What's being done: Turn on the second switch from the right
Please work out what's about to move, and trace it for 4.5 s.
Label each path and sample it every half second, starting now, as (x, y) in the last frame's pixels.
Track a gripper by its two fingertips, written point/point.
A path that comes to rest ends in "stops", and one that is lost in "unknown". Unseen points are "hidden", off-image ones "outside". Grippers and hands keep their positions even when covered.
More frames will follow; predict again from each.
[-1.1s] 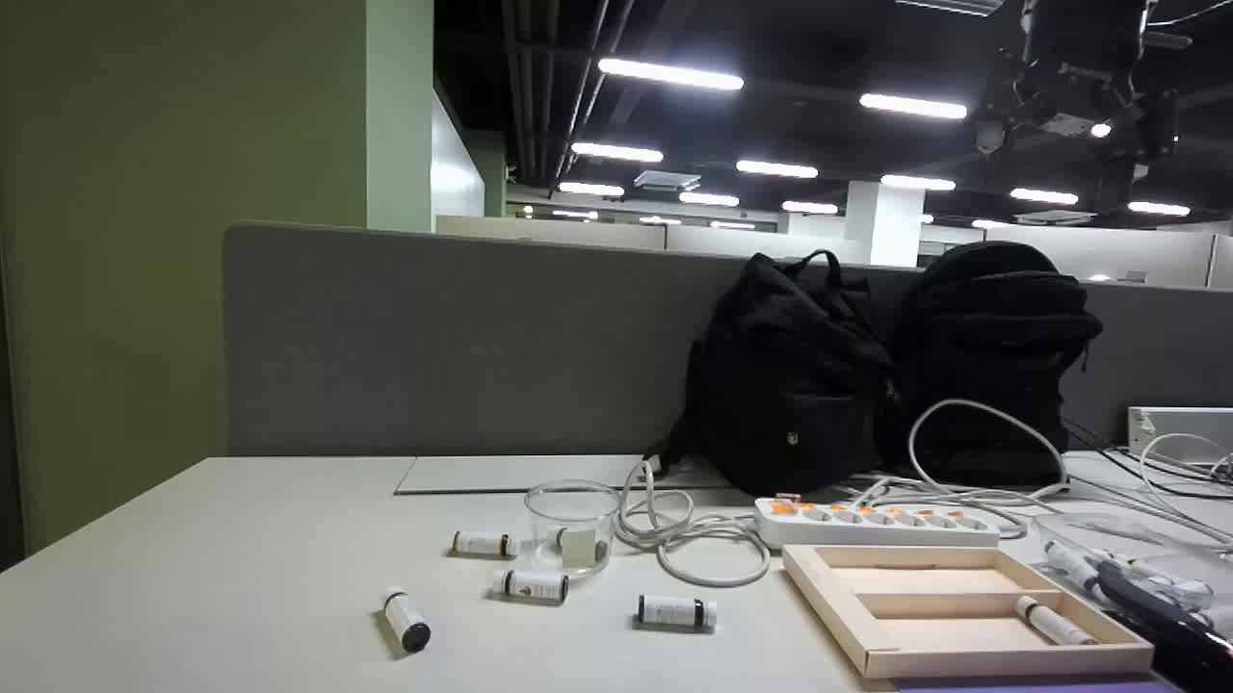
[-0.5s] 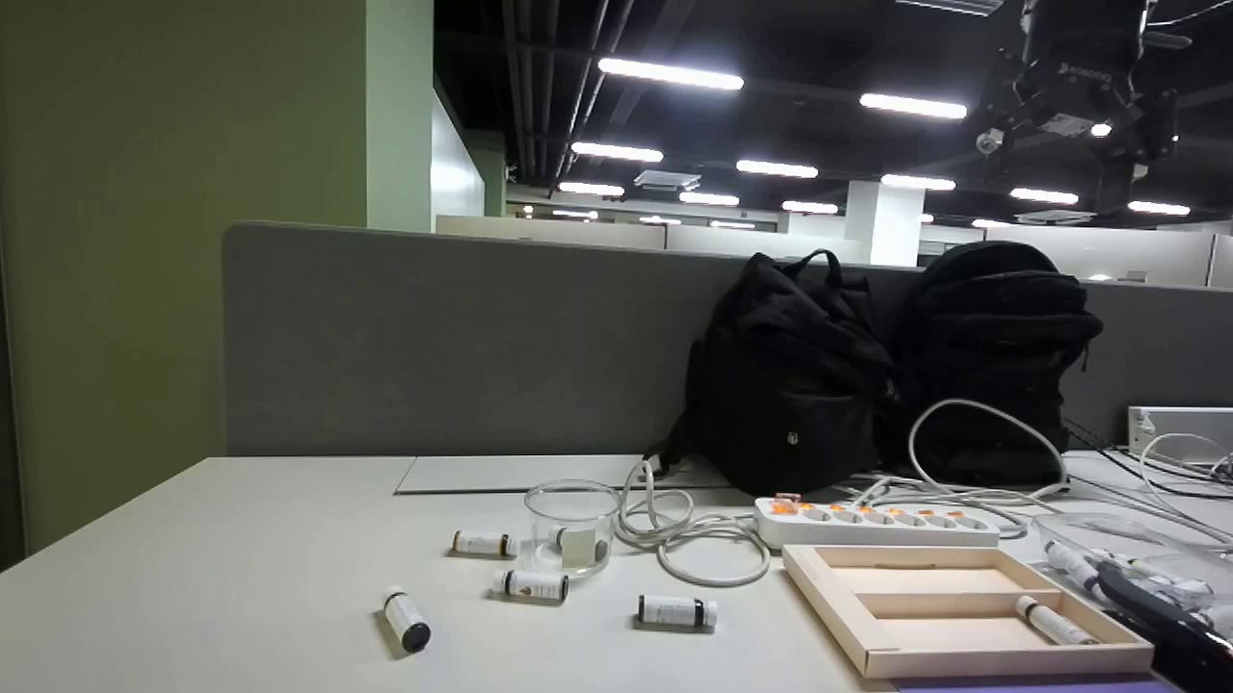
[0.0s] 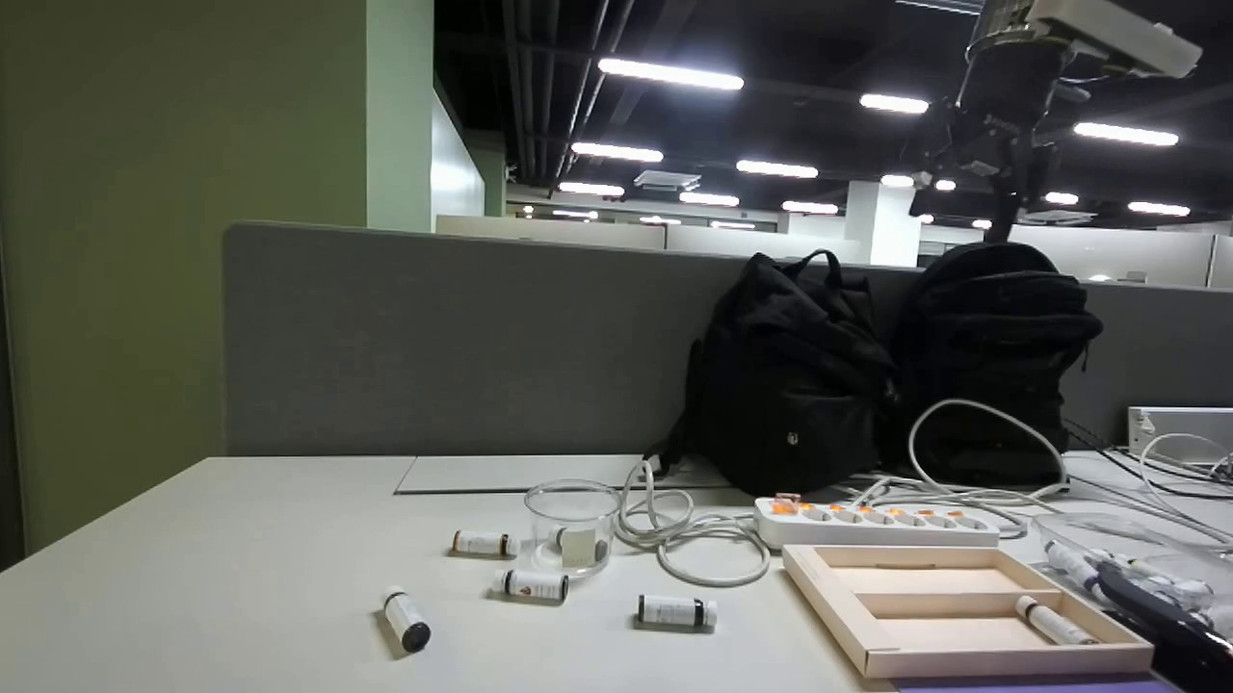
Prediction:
gripper: (994, 239)/(924, 215) (883, 305)/(826, 289) (860, 318)/(803, 303) (854, 365)/(816, 358) (896, 447)/(887, 447) (941, 469)/(940, 469) (946, 493)/(946, 493) (937, 501)/(937, 501) stops

